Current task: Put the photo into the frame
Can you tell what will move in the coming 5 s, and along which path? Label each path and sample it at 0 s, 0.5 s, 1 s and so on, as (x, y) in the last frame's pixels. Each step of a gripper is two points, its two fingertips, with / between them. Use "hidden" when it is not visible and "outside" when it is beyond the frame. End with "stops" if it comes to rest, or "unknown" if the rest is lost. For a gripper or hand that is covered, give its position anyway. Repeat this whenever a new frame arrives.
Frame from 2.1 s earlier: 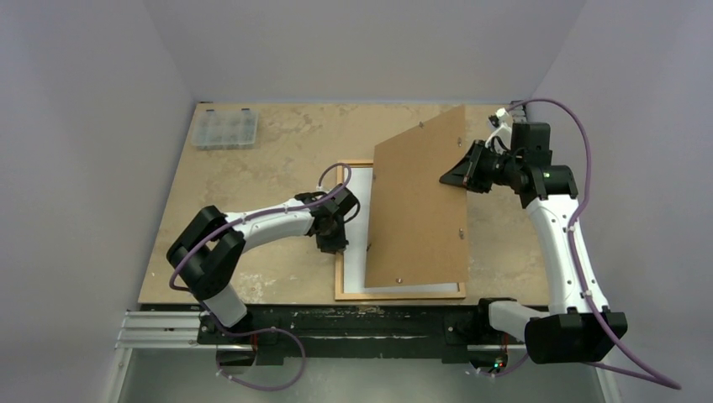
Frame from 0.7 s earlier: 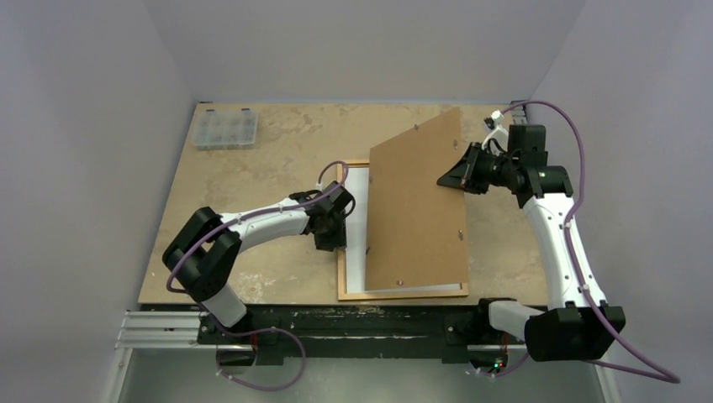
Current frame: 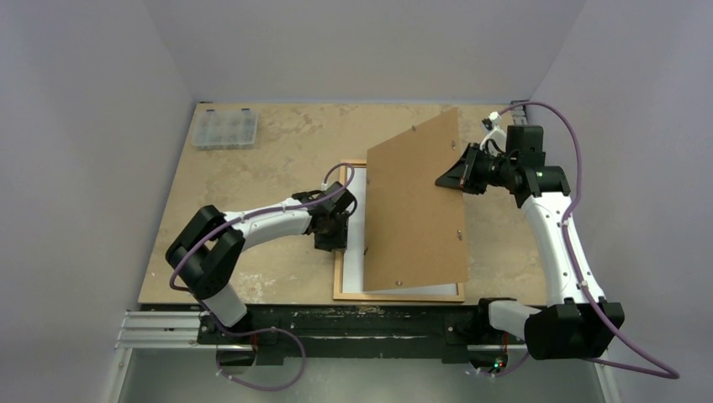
brown backing board: (414, 208) (410, 209) (403, 213) (398, 217) stops
robot's left gripper: (334, 250)/(343, 250) (330, 236)/(351, 234) (323, 238)/(340, 232) (324, 244)/(340, 239) (325, 249)/(339, 244) (329, 247)/(342, 243) (332, 246)/(340, 243) stops
robot's right gripper: (437, 181)/(437, 181) (434, 182)/(434, 182) (427, 186)/(427, 186) (424, 190)/(424, 190) (422, 190)/(422, 190) (422, 188)/(422, 188) (422, 190)/(422, 190) (423, 196)/(423, 196) (422, 193)/(422, 193) (422, 190)/(422, 190) (423, 186)/(423, 186)

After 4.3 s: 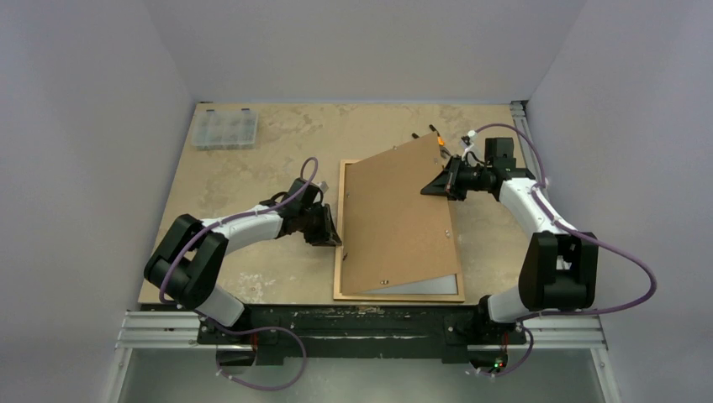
brown backing board: (394, 217) (395, 218) (395, 218) (396, 219) (396, 219) (396, 220) (397, 224) (399, 228) stops
robot's right gripper: (422, 192)/(422, 192) (423, 187)/(423, 187) (423, 188)/(423, 188) (424, 195)/(424, 195) (424, 198)/(424, 198) (424, 200)/(424, 200) (426, 203)/(427, 203) (422, 217)/(436, 225) (424, 220)/(441, 230) stops

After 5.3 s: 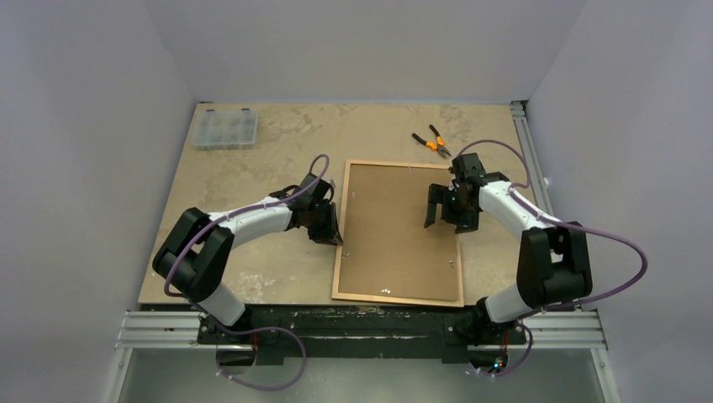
brown backing board: (399, 232) (399, 232) (399, 232) (399, 232) (399, 232) (399, 232) (399, 232) (400, 232) (400, 232) (389, 234) (380, 238)
wooden picture frame: (399, 232) (399, 232) (399, 232) (399, 232) (399, 232) (399, 232) (399, 232) (400, 232) (400, 232) (389, 235) (380, 238)
robot's left gripper: (339, 243)/(341, 243) (339, 243)/(341, 243) (339, 243)/(341, 243) (339, 243)/(341, 243) (339, 243)/(341, 243) (339, 243)/(341, 243) (339, 243)/(341, 243) (340, 243)/(342, 242) (340, 243)/(342, 242) (331, 249)/(336, 248) (313, 246)/(334, 241)
robot's right gripper: (426, 225)/(453, 231) (431, 220)/(459, 225) (434, 218)/(455, 223) (431, 219)/(452, 224) (430, 216)/(455, 221) (425, 212)/(449, 217) (424, 211)/(450, 217) (428, 207)/(455, 215) (432, 214)/(457, 225) (417, 216)/(442, 223) (410, 228)/(436, 235)

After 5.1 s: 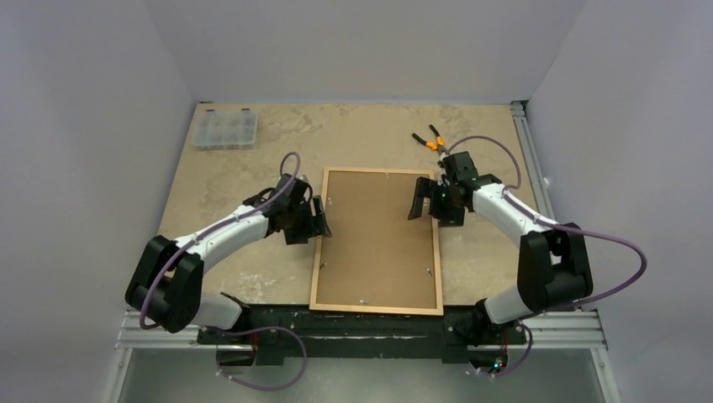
robot's left gripper: (310, 240)/(329, 234) (316, 225)/(326, 223) (319, 223)/(321, 222) stops
robot's right gripper: (410, 217)/(436, 223) (399, 180)/(425, 185) (375, 165)/(401, 164) (377, 170)/(396, 166) (378, 170)/(399, 166) (379, 163)/(399, 163) (378, 170)/(390, 171) (376, 172)/(388, 173) (375, 173)/(387, 173) (373, 174)/(384, 174) (354, 187)/(366, 185)

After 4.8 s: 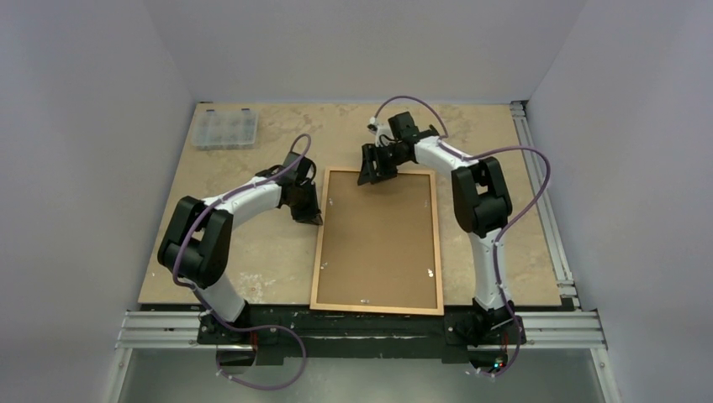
robot's left gripper: (321, 223)/(322, 223) (318, 225)/(323, 224) (313, 241)/(327, 238) (320, 252)/(329, 249) (323, 251)/(328, 250) (320, 249)/(332, 247) (311, 251)/(332, 247) (320, 257)/(336, 253) (320, 248)/(336, 242) (312, 244)/(332, 240) (313, 250)/(330, 252)
robot's right gripper: (359, 183)/(369, 182) (356, 180)/(374, 178) (415, 186)/(437, 195) (426, 230)/(448, 238) (429, 234)/(436, 235) (419, 227)/(434, 229) (409, 233)/(435, 237) (410, 242)/(435, 247) (408, 236)/(434, 241) (406, 234)/(433, 239) (409, 244)/(435, 249)

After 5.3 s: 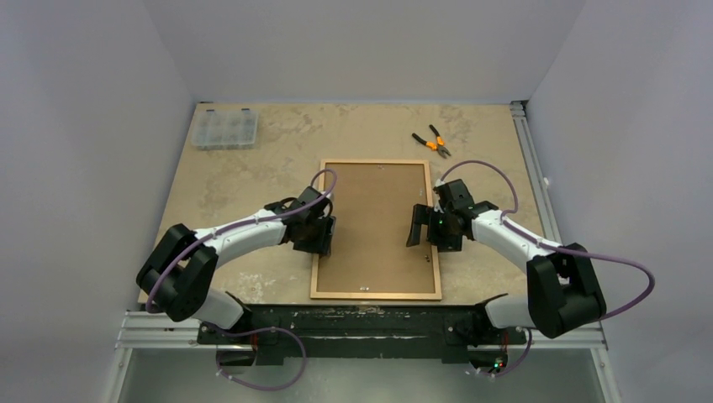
robot's right gripper: (408, 244)/(434, 249) (407, 244)/(433, 249) (407, 244)/(433, 249) (407, 244)/(433, 249) (407, 244)/(433, 249) (406, 246)/(433, 251) (395, 253)/(422, 254) (404, 257)/(431, 256) (409, 262)/(424, 260) (420, 261)/(424, 261) (399, 261)/(425, 259)

